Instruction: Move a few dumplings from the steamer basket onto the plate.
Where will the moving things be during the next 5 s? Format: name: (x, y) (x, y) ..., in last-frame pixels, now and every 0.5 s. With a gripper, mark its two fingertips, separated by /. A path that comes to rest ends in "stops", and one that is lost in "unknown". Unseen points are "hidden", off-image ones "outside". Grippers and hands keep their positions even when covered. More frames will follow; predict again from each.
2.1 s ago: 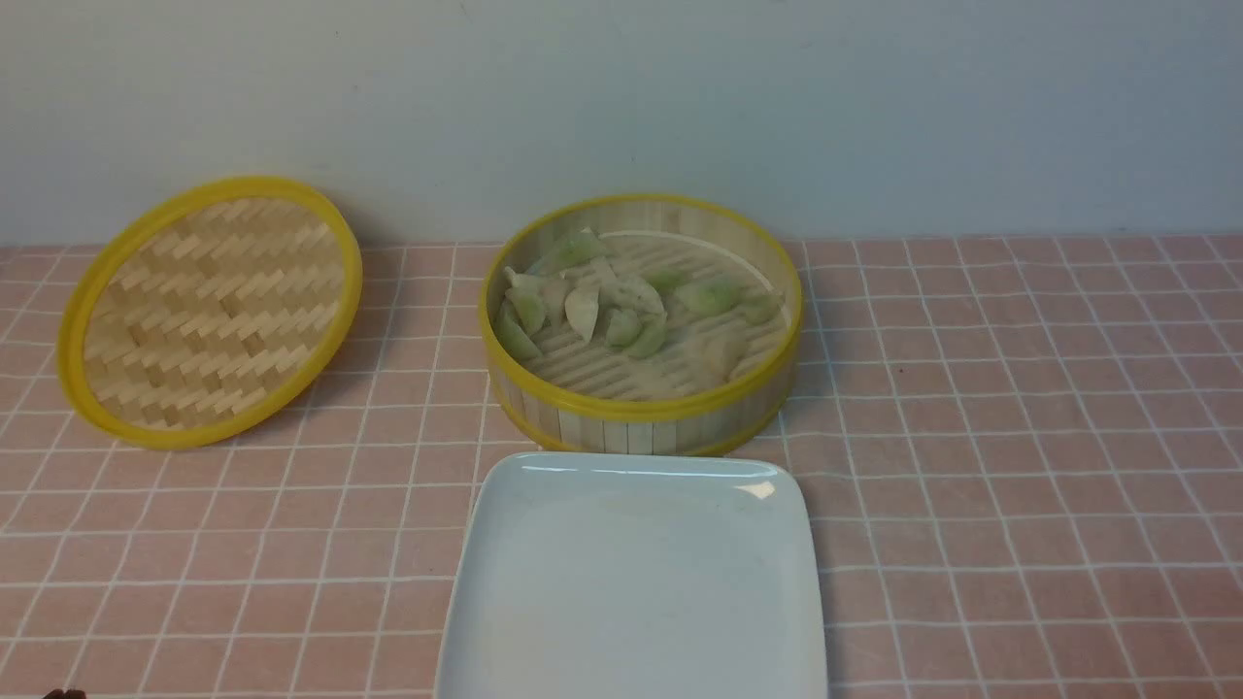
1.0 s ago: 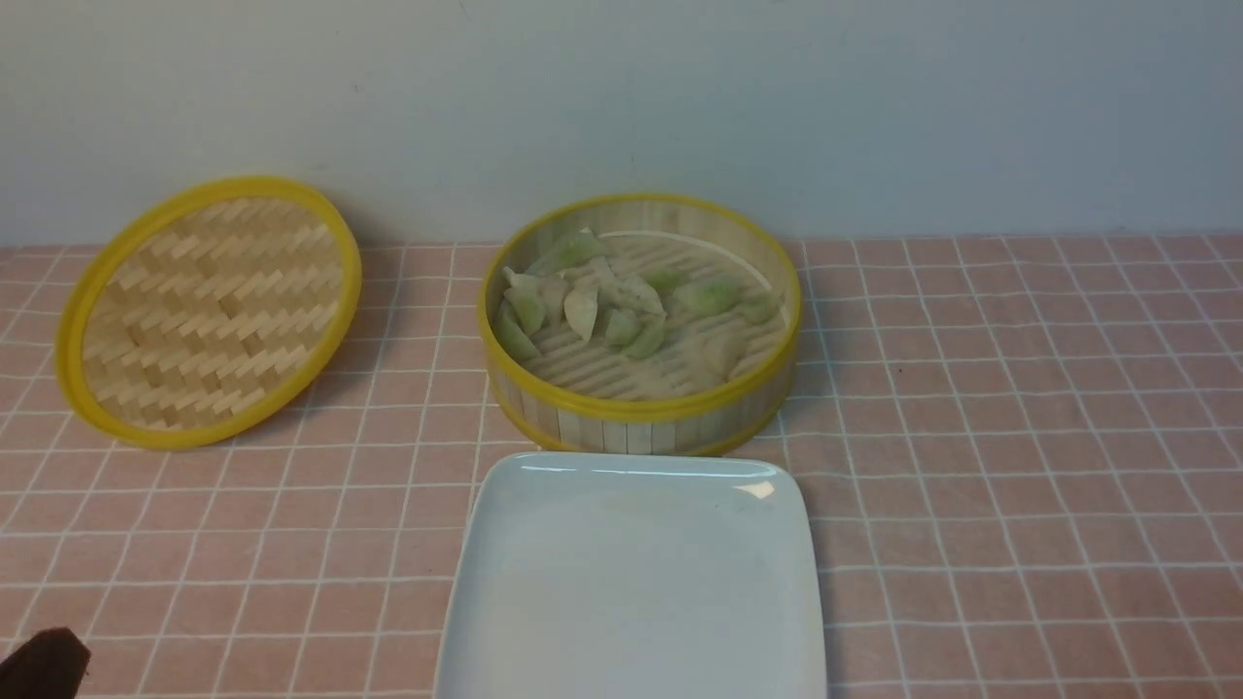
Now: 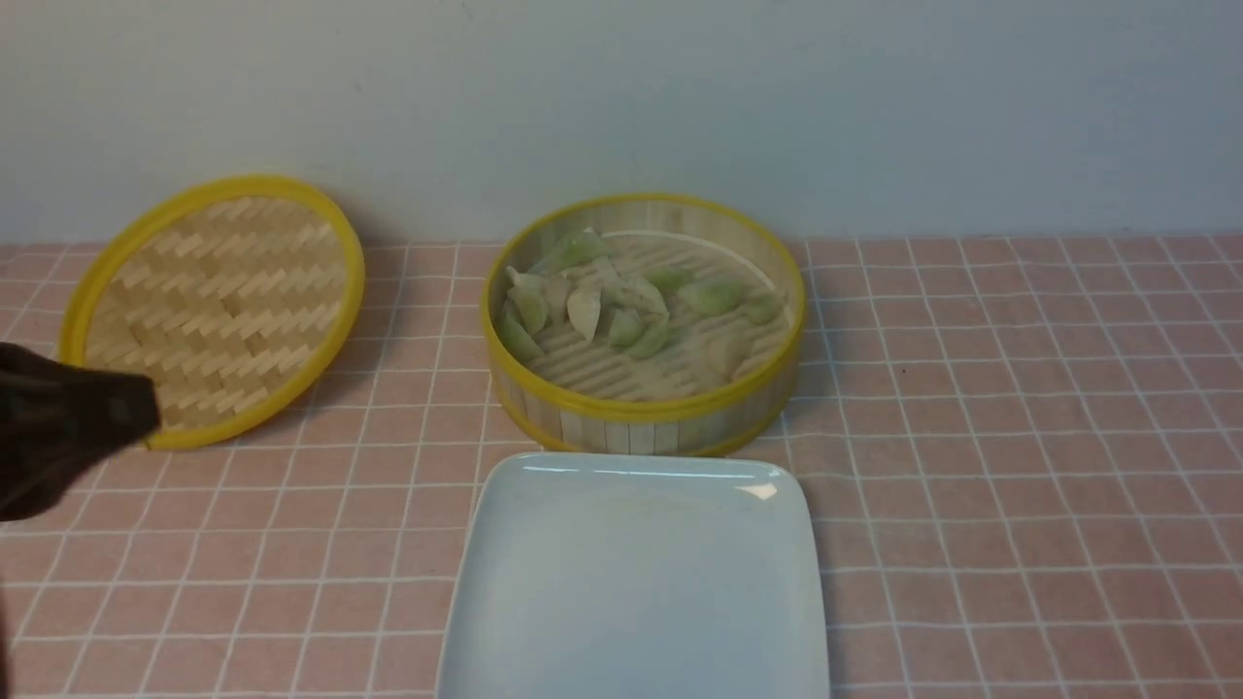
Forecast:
green dumpling: (621, 326) (621, 326) (621, 326) (621, 326) (615, 364) (599, 457) (582, 551) (575, 594) stops
pale beige dumpling: (721, 355) (721, 355) (721, 355) (721, 355) (721, 355) (721, 355) (721, 355) (721, 355) (721, 355) (721, 355) (725, 284)
robot's left gripper: (124, 391)/(124, 391) (462, 381)/(462, 381) (580, 296)/(603, 305) (615, 324)/(648, 337) (615, 283)/(634, 289) (566, 382)/(590, 389) (554, 545)/(611, 576) (528, 402)/(533, 404) (312, 476)/(312, 476) (259, 565)/(259, 565) (257, 566)/(257, 566)
robot's right gripper: outside outside (1224, 486)/(1224, 486) (1214, 485)/(1214, 485) (1213, 505)/(1213, 505) (1205, 522)/(1205, 522) (1192, 468)/(1192, 468) (951, 265)/(952, 265) (727, 288)/(759, 271) (706, 354)/(750, 331) (703, 242)/(725, 234)

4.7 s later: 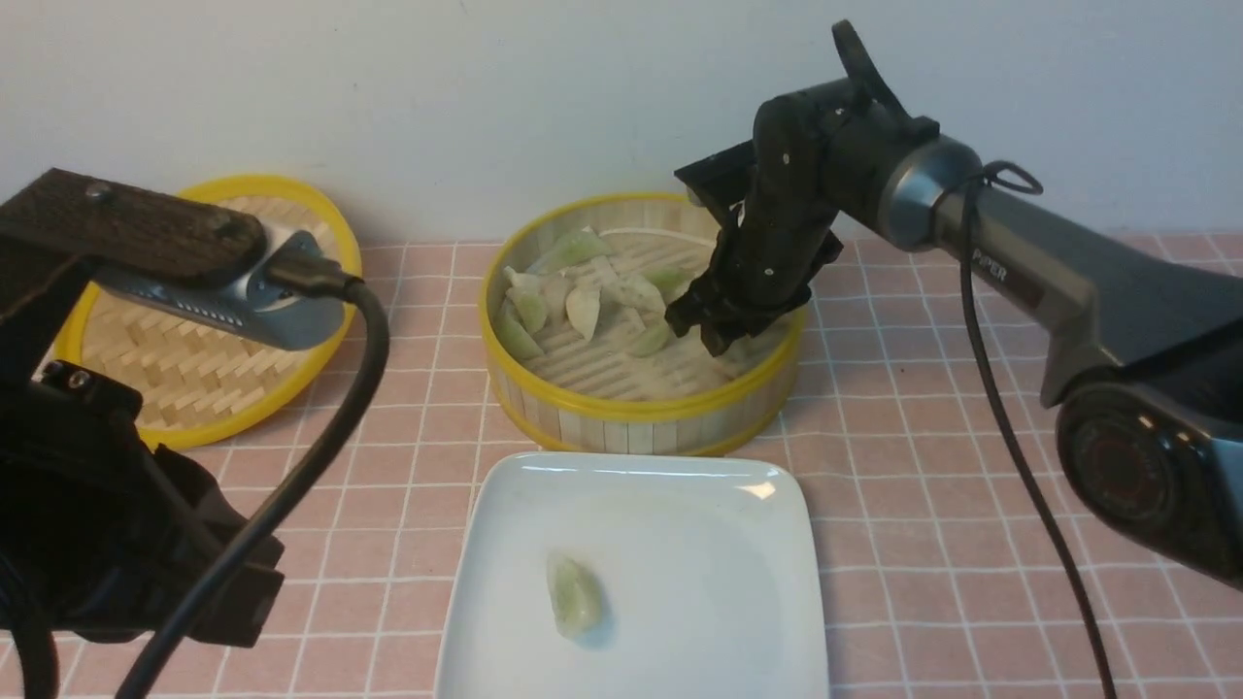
pale beige dumpling: (721, 355) (728, 237) (658, 567) (634, 524) (620, 499) stops
robot's left gripper: (258, 566)/(258, 566) (257, 565)/(257, 565) (275, 529)/(275, 529) (275, 518)/(275, 518) (313, 434)/(313, 434) (313, 367)/(313, 367) (35, 476)/(35, 476) (90, 593)/(90, 593) outside outside outside
robot's right gripper: (712, 347)/(744, 331) (700, 238)/(724, 232) (637, 547)/(673, 535) (677, 381)/(693, 375) (1213, 323)/(1213, 323) outside stops

